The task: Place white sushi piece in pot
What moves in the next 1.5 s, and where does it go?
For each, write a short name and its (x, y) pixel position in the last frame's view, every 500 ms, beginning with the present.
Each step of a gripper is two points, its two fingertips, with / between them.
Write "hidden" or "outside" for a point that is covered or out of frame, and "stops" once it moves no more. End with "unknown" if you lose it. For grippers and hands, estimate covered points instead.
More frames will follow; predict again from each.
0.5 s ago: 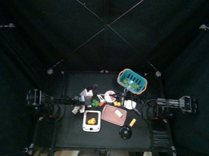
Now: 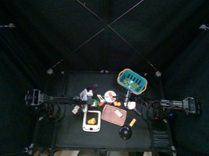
robot's left gripper: (94, 103)/(94, 109) (103, 99)/(103, 105) (109, 93)/(109, 99) (110, 93)/(111, 100)
robot's right gripper: (117, 99)/(117, 97) (120, 102)/(120, 100) (121, 105)/(121, 103) (120, 105)/(121, 103)

